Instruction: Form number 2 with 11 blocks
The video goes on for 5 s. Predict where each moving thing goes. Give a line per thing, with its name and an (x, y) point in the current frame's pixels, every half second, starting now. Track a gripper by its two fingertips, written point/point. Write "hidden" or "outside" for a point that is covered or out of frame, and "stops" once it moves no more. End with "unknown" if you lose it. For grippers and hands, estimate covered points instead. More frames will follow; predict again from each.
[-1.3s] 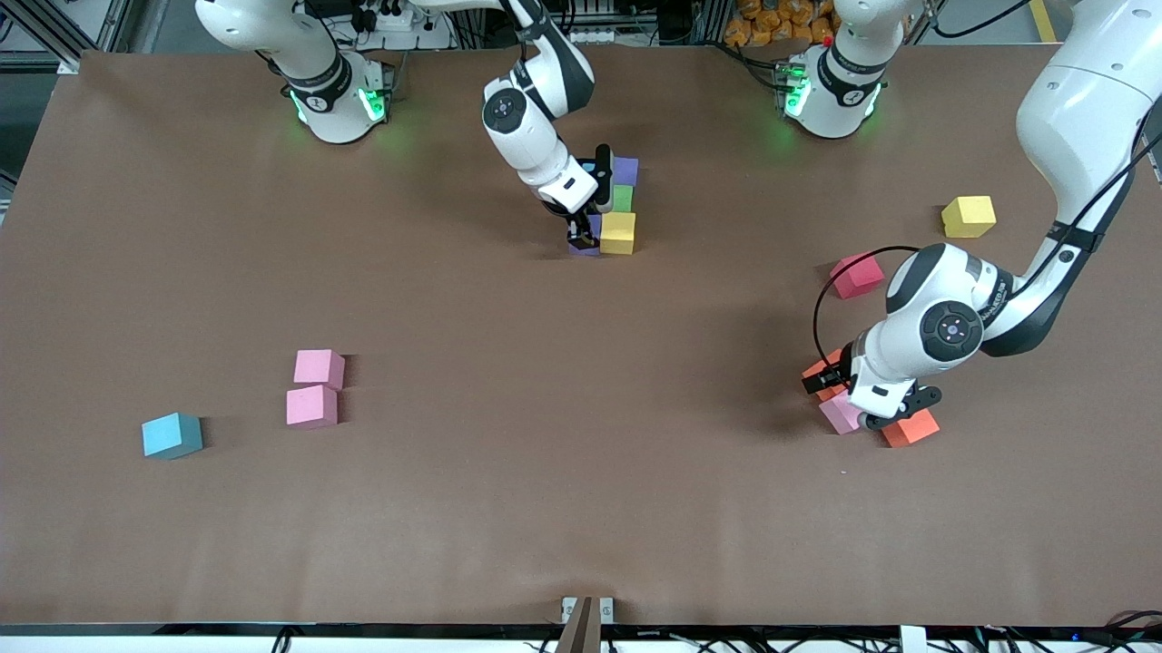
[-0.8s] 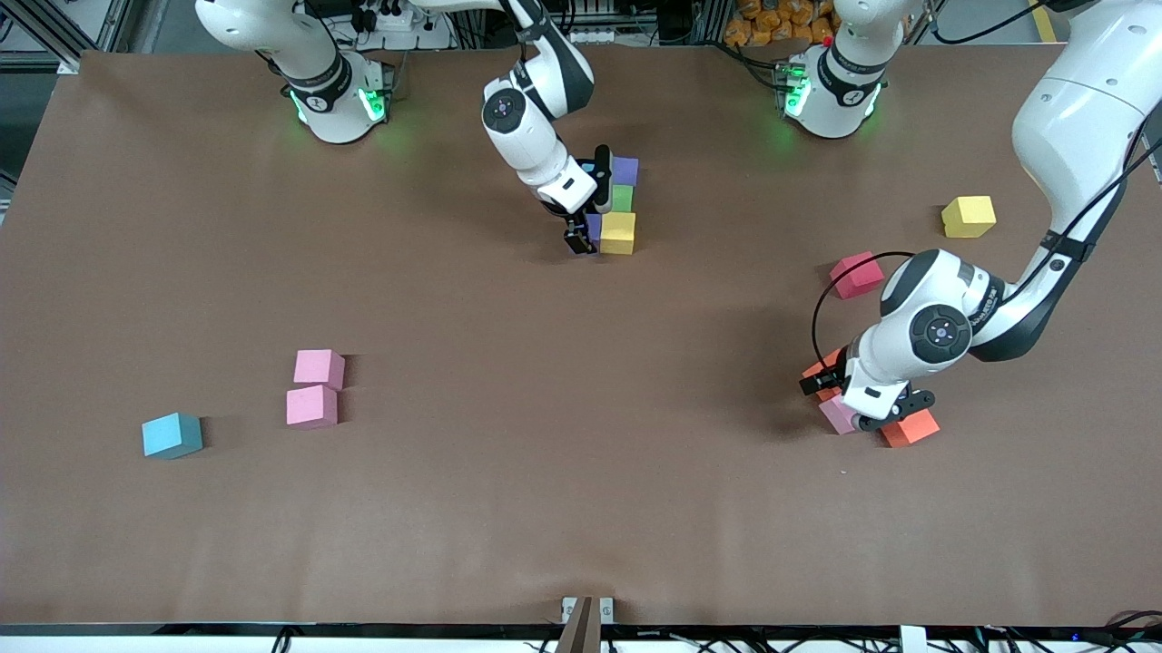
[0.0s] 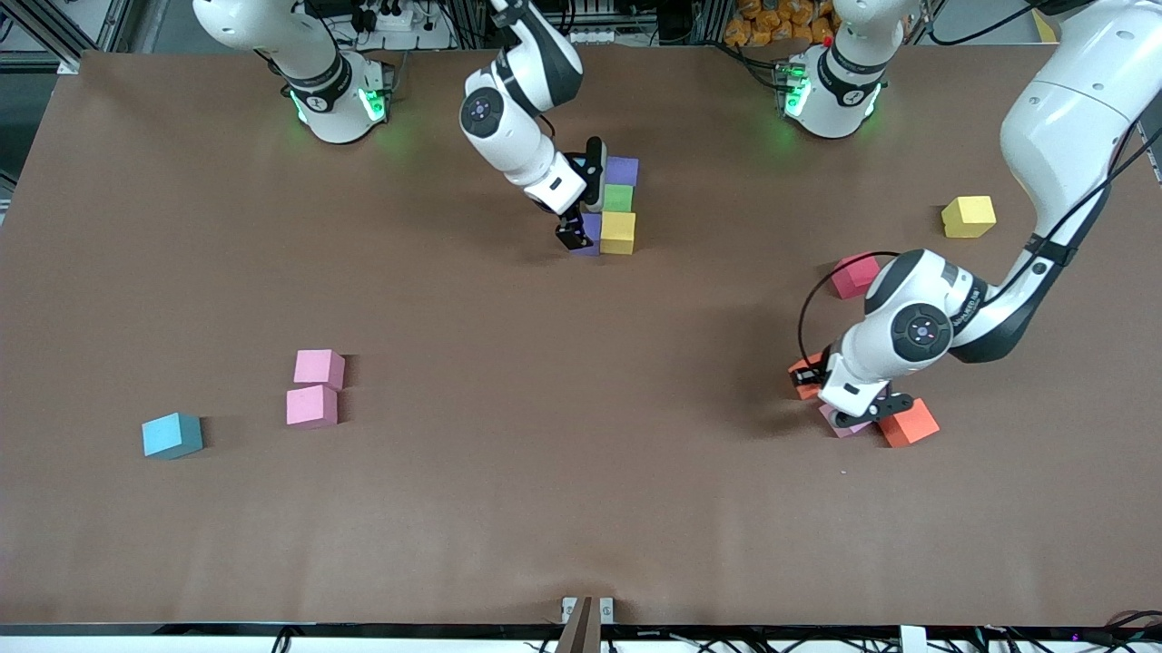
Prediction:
orange block: (810, 377) (740, 340) (670, 302) (600, 265) (559, 239) (542, 228) (543, 225) (550, 229) stops
pink block: (320, 370) (320, 370) (320, 370) (320, 370) (320, 370) (320, 370) (320, 370) (320, 370) (321, 372) (334, 384) (382, 377)
robot's left gripper: (803, 380)/(829, 372) (738, 354)/(763, 341) (656, 308)/(676, 288) (596, 267)/(610, 242) (556, 247)/(562, 220) (539, 239)/(543, 213) (544, 235)/(549, 211) (548, 236)/(553, 212) (547, 238)/(552, 214) stops
robot's right gripper: (589, 243)/(591, 201) (521, 285)/(529, 239) (392, 350)/(413, 304) (292, 381)/(328, 342) (274, 367)/(321, 358) (247, 354)/(297, 358) (270, 369)/(314, 374) (289, 366)/(332, 374) (301, 363)/(343, 368) (313, 375)/(342, 370) (363, 377)/(392, 367)

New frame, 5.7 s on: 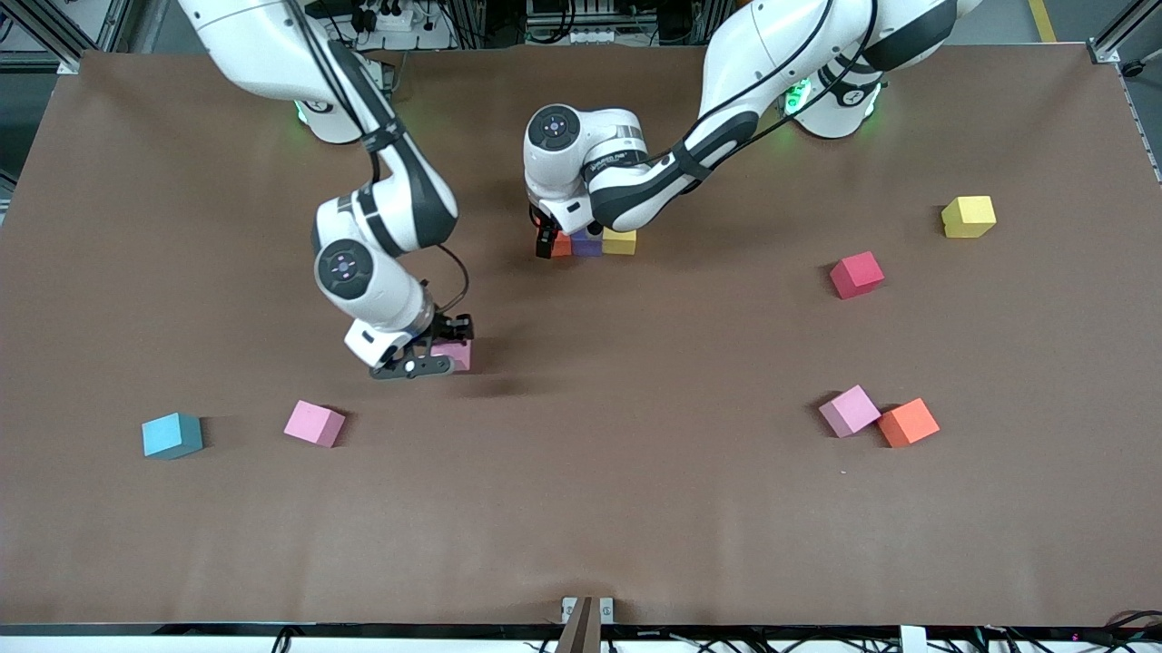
pink block: (450, 354) (456, 349) (462, 343) (496, 328) (535, 303) (546, 284) (548, 276) (549, 268) (550, 263) stops
robot's left gripper: (546, 250)/(555, 210) (532, 244)/(543, 203) (557, 265)/(570, 223) (620, 320)/(641, 277) (702, 372)/(730, 331) (766, 394)/(800, 358) (790, 404)/(827, 372) (810, 414)/(852, 391) (828, 423)/(872, 403) stops
robot's right gripper: (432, 345)/(462, 341) (444, 335)/(474, 333) (444, 334)/(474, 331) (480, 317)/(509, 317) (521, 292)/(549, 293) (534, 275)/(562, 275) (534, 268)/(562, 268) (536, 263)/(563, 262) (537, 254)/(565, 254) (528, 250)/(570, 251) (524, 262)/(568, 268)

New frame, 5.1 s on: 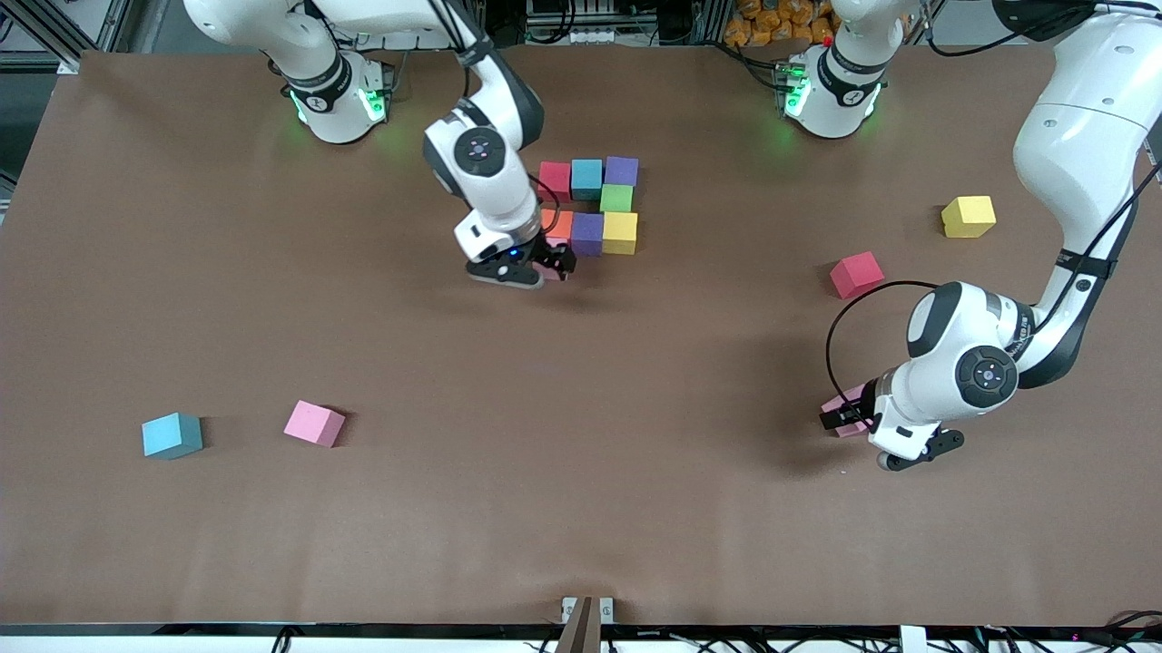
pink block: (314, 424) (314, 424) (314, 424) (314, 424) (316, 426) (318, 426) (320, 427) (323, 432) (331, 438) (345, 434) (359, 420)
pink block: (850, 412) (850, 410) (848, 407) (848, 406) (848, 408) (767, 391) hidden hidden hidden hidden hidden
robot's left gripper: (829, 419)/(873, 402) (830, 418)/(874, 400) (832, 417)/(876, 399) (831, 413)/(875, 397) (838, 409)/(868, 404) (759, 392)/(789, 388) (664, 350)/(692, 342) (587, 309)/(616, 304) (559, 314)/(587, 311) (537, 308)/(565, 305) (535, 300)/(563, 299)
robot's right gripper: (516, 270)/(560, 278) (430, 317)/(479, 314) (320, 370)/(367, 343) (291, 421)/(324, 379) (288, 451)/(315, 405) (292, 448)/(319, 403) (298, 446)/(324, 402) (312, 445)/(326, 416) (318, 451)/(335, 422) (334, 446)/(353, 419) (341, 426)/(364, 403)

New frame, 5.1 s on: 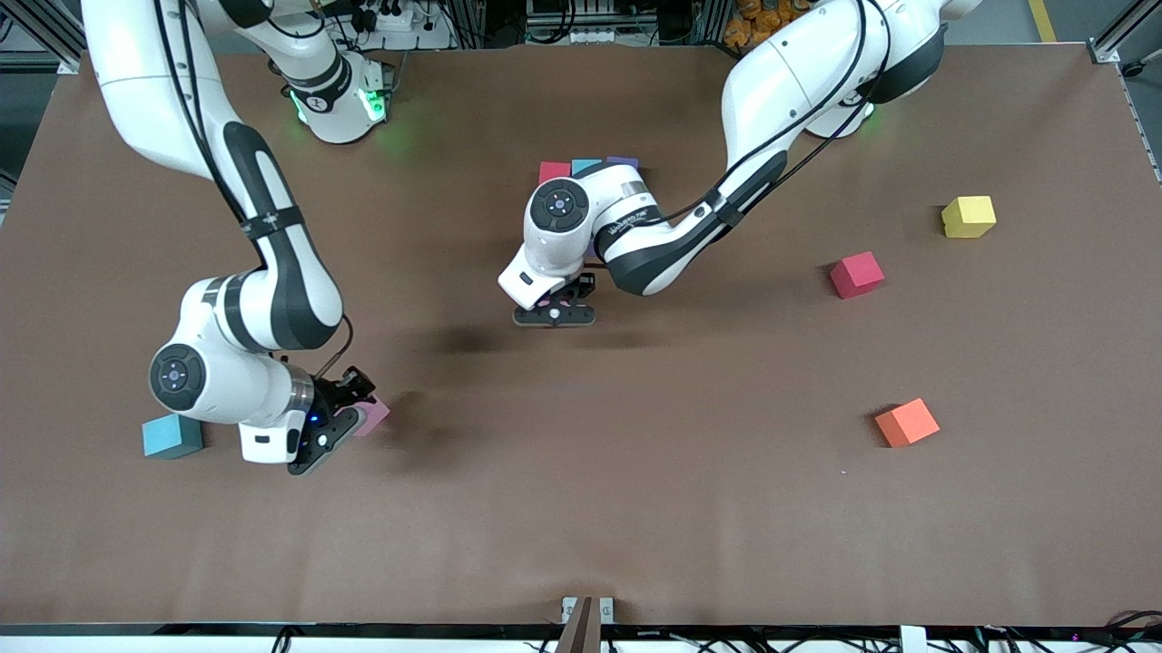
pink block: (363, 415) (371, 408) (381, 401) stops
robot's right gripper: (347, 422)/(371, 400) (354, 414)/(380, 394) (365, 408)/(391, 389) stops

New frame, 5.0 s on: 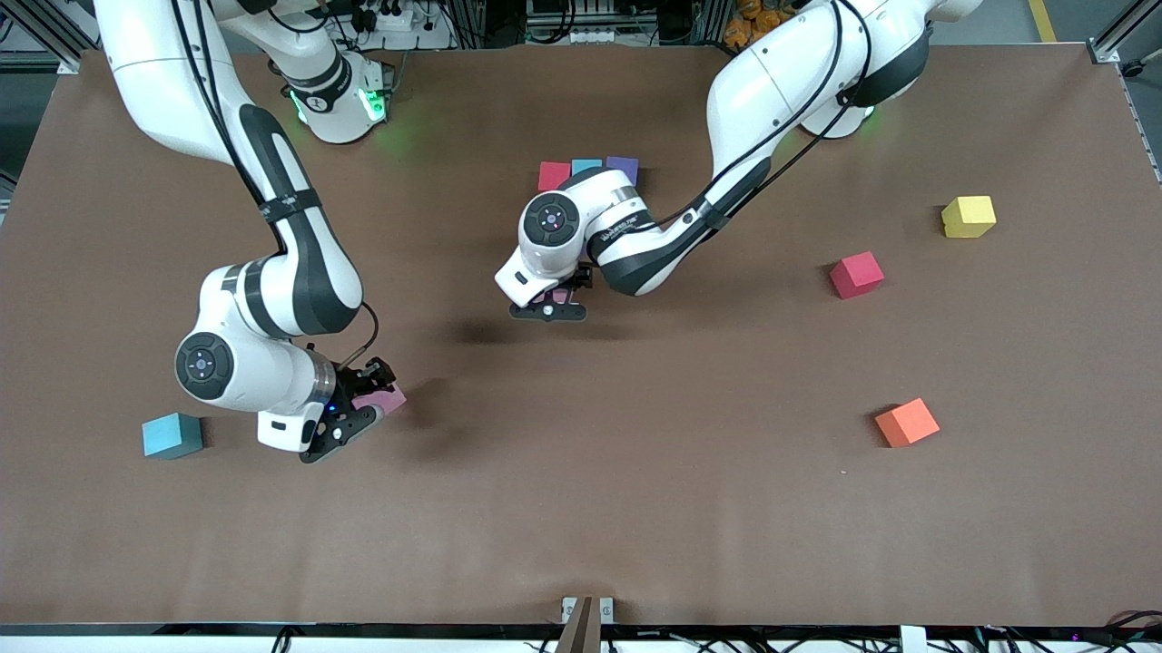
pink block: (380, 399) (416, 383) (453, 367) (507, 346) (565, 329) (589, 306) (593, 286) (587, 284) stops
robot's left gripper: (525, 283)/(571, 285) (530, 294)/(581, 294) (637, 323)/(696, 310) (782, 350)/(840, 331) (894, 377)/(946, 351) (881, 407)/(925, 381) (875, 417)/(918, 394) (876, 416)/(920, 396) (882, 416)/(927, 398) stops
robot's right gripper: (362, 405)/(389, 387) (364, 403)/(390, 385) (419, 385)/(444, 364) (499, 360)/(517, 334) (560, 342)/(566, 314) (594, 311)/(596, 285) (600, 289)/(601, 265) (588, 295)/(590, 270) (584, 299)/(585, 274) (582, 303)/(584, 270) (576, 311)/(580, 267)

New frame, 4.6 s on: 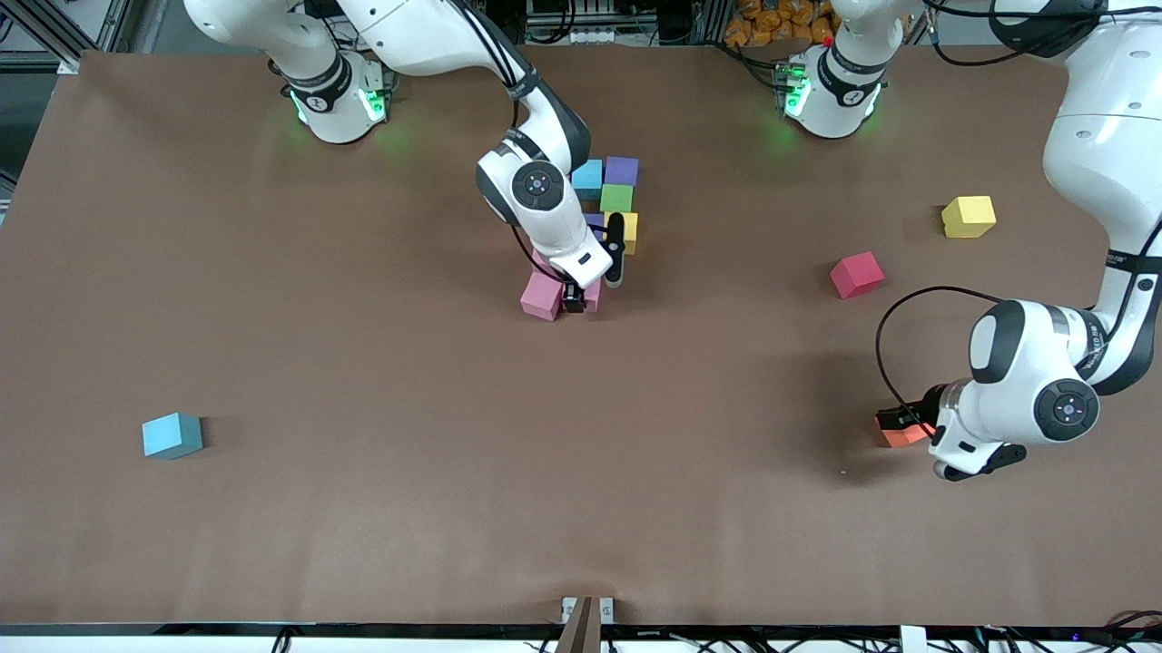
orange block: (908, 423) (908, 423) (906, 423) (904, 423) (904, 423) (906, 424) (847, 410) (779, 388) (719, 363) (675, 330) (641, 313)
robot's left gripper: (884, 416)/(931, 401) (884, 417)/(930, 403) (886, 417)/(933, 406) (888, 424)/(937, 413) (888, 426)/(935, 416) (894, 424)/(926, 422) (833, 407)/(865, 412) (769, 378)/(799, 391) (705, 341)/(730, 362) (665, 314)/(684, 338) (638, 295)/(653, 319)
robot's right gripper: (581, 305)/(584, 267) (573, 311)/(578, 268) (546, 310)/(556, 263) (414, 356)/(443, 308) (253, 392)/(297, 351) (101, 395)/(163, 359) (68, 386)/(138, 375) (68, 377)/(139, 368) (61, 364)/(132, 362) stops

